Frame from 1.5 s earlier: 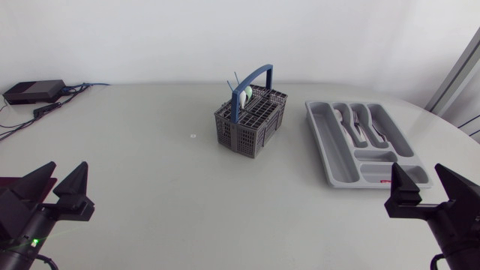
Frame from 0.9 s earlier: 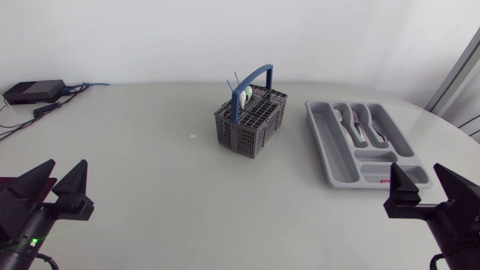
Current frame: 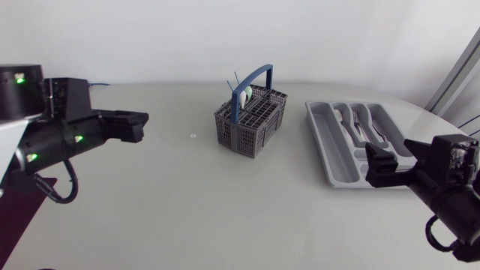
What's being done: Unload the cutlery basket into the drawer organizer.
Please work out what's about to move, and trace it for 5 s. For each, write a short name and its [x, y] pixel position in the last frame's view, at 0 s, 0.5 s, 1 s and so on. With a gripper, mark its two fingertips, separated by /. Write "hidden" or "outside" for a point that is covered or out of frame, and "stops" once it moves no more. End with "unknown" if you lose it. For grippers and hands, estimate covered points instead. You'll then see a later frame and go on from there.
gray cutlery basket with blue handle: [251, 118] [251, 118] [251, 118] [246, 123] [220, 149] [214, 157] [215, 156] [220, 151] [224, 147] [229, 149] [229, 149]
blue chopstick: [243, 95] hidden hidden hidden [208, 124] [205, 129] [205, 130] [207, 128] [208, 129] [208, 138] [208, 138]
blue chopstick: [238, 101] hidden hidden hidden [199, 131] [197, 136] [200, 138] [205, 137] [209, 138] [210, 144] [210, 144]
robot's left gripper: [125, 120]/[158, 123] [183, 114]/[210, 126] [228, 107]/[247, 116] [236, 112]/[243, 115] [192, 143]/[199, 149] [175, 156]/[193, 177] [133, 165]/[152, 185] [153, 154]/[169, 168] [191, 166]/[204, 187] [161, 145]/[167, 151] [185, 112]/[186, 113]
robot's right gripper: [363, 145]/[404, 143] [325, 157]/[358, 146] [312, 171]/[340, 154] [310, 175]/[336, 157] [302, 179]/[327, 159] [297, 179]/[321, 157] [281, 152]/[305, 134] [261, 156]/[282, 138] [254, 137]/[275, 121] [281, 136]/[295, 126] [264, 166]/[264, 165]

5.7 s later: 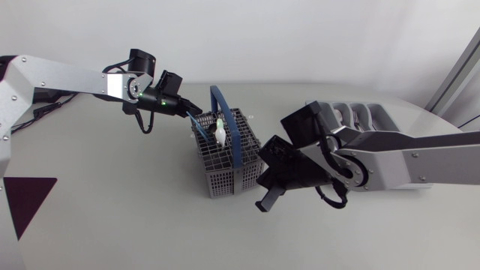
blue chopstick: [208, 138] [216, 148] [224, 158] [225, 158] stops
blue chopstick: [210, 144] [224, 150] [237, 157] stops
robot's left gripper: [203, 116]/[204, 116] [191, 135]/[192, 135] [189, 167]/[191, 169] [187, 161]/[188, 162] [190, 153]/[191, 154] [171, 133]/[172, 134] [178, 134]/[189, 150] [205, 137]/[216, 168] [219, 142]/[227, 173] [225, 148]/[230, 167] [229, 150]/[231, 155]
robot's right gripper: [258, 183]/[258, 183] [272, 163]/[272, 163] [276, 135]/[276, 135] [280, 150]/[280, 150] [270, 157]/[270, 157] [282, 160]/[282, 160] [287, 184]/[308, 162] [285, 190]/[307, 163] [283, 193]/[303, 166] [272, 198]/[291, 169] [270, 198]/[289, 168]

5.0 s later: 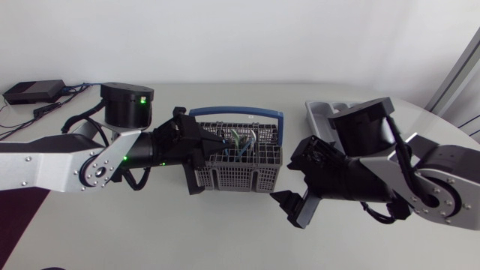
blue chopstick: [227, 155] [221, 142] [215, 128] [234, 130] [252, 139] [257, 147] [257, 146] [300, 141] [343, 136] [343, 137] [334, 140]
robot's left gripper: [229, 150]/[231, 155] [225, 144]/[226, 148] [207, 120]/[209, 126] [227, 122]/[228, 127] [253, 127]/[254, 131] [254, 129]/[255, 134] [252, 126]/[253, 131] [223, 67]/[234, 90] [229, 94]/[244, 129] [241, 136]/[252, 170] [244, 133]/[256, 166]
robot's right gripper: [270, 198]/[289, 168] [267, 202]/[285, 171] [269, 198]/[289, 162] [275, 189]/[299, 147] [259, 188]/[280, 150] [256, 163]/[268, 145] [254, 162]/[255, 160] [270, 170]/[270, 170] [337, 148]/[338, 147] [340, 147]/[341, 147] [329, 144]/[331, 144]

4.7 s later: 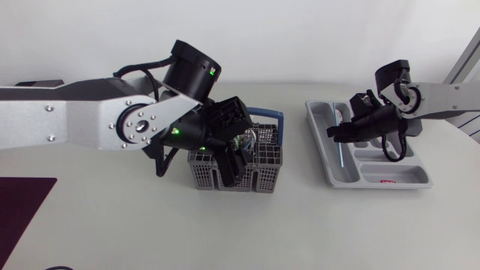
blue chopstick: [337, 134] [332, 143] stops
blue chopstick: [239, 157] [239, 157] [239, 157] hidden [240, 149] [241, 139] [255, 136] [275, 140] [281, 140] [280, 148] [315, 145]
robot's left gripper: [242, 138]/[253, 171] [244, 136]/[255, 168] [247, 141]/[254, 162] [251, 148]/[254, 155] [251, 145]/[253, 149] [252, 126]/[254, 131] [267, 120]/[270, 126] [279, 117]/[281, 121] [284, 113]/[287, 116] [280, 112]/[283, 115] [234, 57]/[257, 78]
robot's right gripper: [335, 142]/[336, 142] [325, 145]/[335, 144] [319, 142]/[340, 140] [315, 145]/[338, 141] [311, 147]/[337, 140] [298, 150]/[324, 134] [288, 154]/[314, 128] [278, 168]/[299, 136] [277, 165]/[284, 154] [278, 166]/[279, 165] [311, 170]/[311, 169]

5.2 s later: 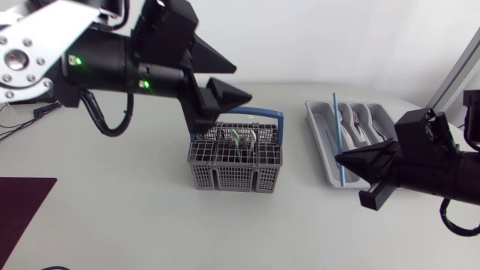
blue chopstick: [339, 140] [340, 136] [336, 139] [328, 148] stops
robot's left gripper: [237, 77]/[255, 115] [250, 126]/[248, 169] [255, 121]/[243, 160] [257, 131]/[239, 162] [261, 130]/[243, 153] [263, 126]/[243, 146] [259, 131]/[239, 150] [261, 139]/[241, 156] [261, 137]/[240, 154] [262, 122]/[241, 142] [247, 131]/[229, 155]
robot's right gripper: [335, 160]/[336, 159] [346, 154]/[347, 153] [334, 146]/[335, 146] [325, 149]/[342, 147] [323, 149]/[345, 145] [323, 148]/[349, 142] [324, 150]/[351, 145] [324, 153]/[351, 148] [320, 153]/[346, 146] stops

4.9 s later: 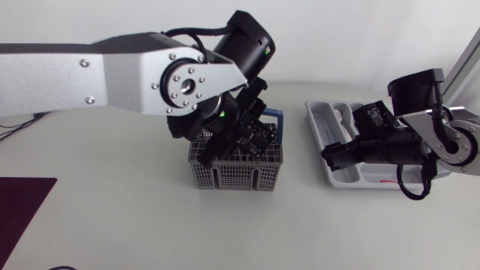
robot's left gripper: [253, 127]/[235, 152] [243, 135]/[222, 156] [235, 130]/[219, 154] [234, 126]/[245, 147] [211, 129]/[230, 141] [218, 140]/[239, 149] [215, 143]/[230, 148] [224, 141]/[235, 145] [227, 140]/[236, 143] [218, 139]/[227, 142] [225, 140]/[234, 144]
robot's right gripper: [320, 156]/[347, 148] [319, 161]/[346, 153] [318, 162]/[345, 152] [319, 159]/[346, 149] [320, 157]/[347, 148] [320, 160]/[347, 151] [318, 163]/[346, 154] stops

